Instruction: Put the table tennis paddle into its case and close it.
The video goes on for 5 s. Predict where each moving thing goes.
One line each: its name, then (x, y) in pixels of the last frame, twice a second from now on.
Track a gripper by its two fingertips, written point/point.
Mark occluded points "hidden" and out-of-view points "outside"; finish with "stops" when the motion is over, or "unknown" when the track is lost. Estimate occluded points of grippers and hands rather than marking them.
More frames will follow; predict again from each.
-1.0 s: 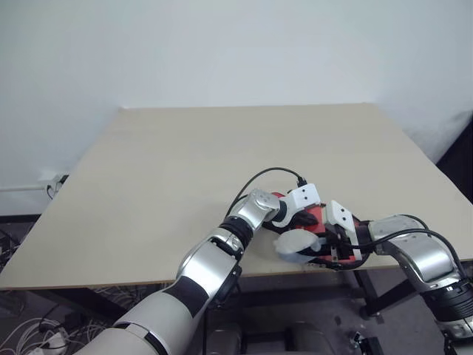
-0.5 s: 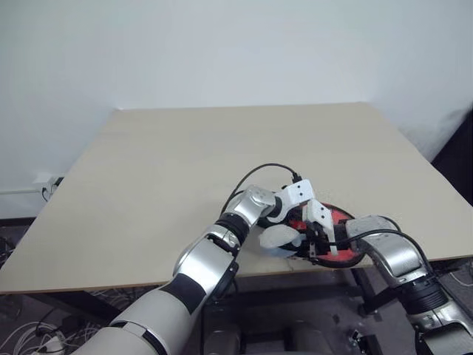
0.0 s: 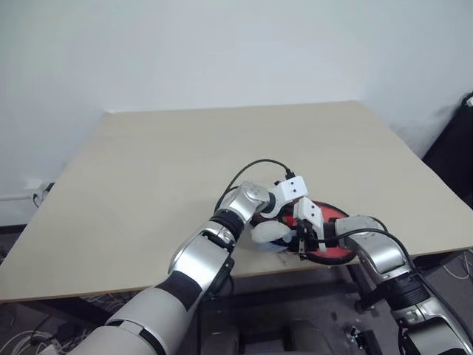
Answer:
blue and white plush keychain: (271, 237) (264, 231) (257, 225) (250, 225) (248, 240) (246, 241) (245, 241) (262, 223) (255, 225) stops
left gripper: (303, 214)/(302, 212) (296, 206)/(294, 203) (289, 197)/(287, 194) (283, 192)/(282, 189) (280, 184)/(279, 182) (265, 177)/(263, 175) (255, 180)/(253, 178) (236, 180)/(235, 177) (251, 173)/(249, 171) (254, 205)/(253, 202) (255, 217)/(254, 212)
right gripper: (270, 241)/(272, 229) (263, 236)/(265, 223) (256, 231)/(259, 217) (245, 234)/(245, 209) (239, 243)/(241, 209) (224, 244)/(228, 208) (213, 252)/(214, 214) (293, 207)/(307, 183) (294, 209)/(308, 186) (302, 209)/(307, 200) (301, 214)/(302, 212)

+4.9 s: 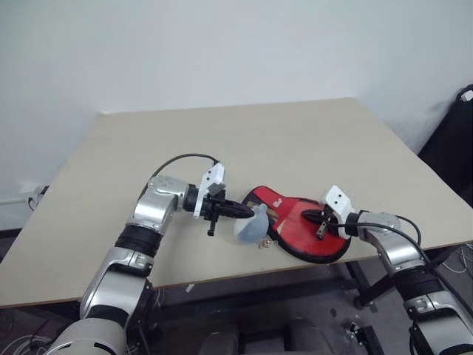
blue and white plush keychain: (251, 225) (252, 224) (252, 224) (251, 224) (251, 221) (245, 217) (233, 210) (218, 202) (208, 192) (205, 188) (211, 183)
red and black paddle case: (300, 226) (299, 226) (299, 226) (299, 226) (299, 226) (299, 225) (296, 224) (289, 223) (284, 222) stops
left gripper: (254, 215)/(253, 212) (256, 226)/(258, 212) (251, 226)/(259, 202) (256, 243)/(257, 212) (255, 237)/(256, 215) (248, 230)/(249, 215) (235, 221)/(235, 208) (222, 210)/(221, 199) (215, 201)/(211, 189) (214, 198)/(205, 182) (217, 194)/(204, 173)
right gripper: (301, 214)/(302, 212) (300, 214)/(302, 212) (299, 214)/(300, 212) (296, 214)/(298, 212) (296, 214)/(298, 212) (296, 214)/(297, 212) (294, 216)/(296, 214) (293, 218)/(294, 216) stops

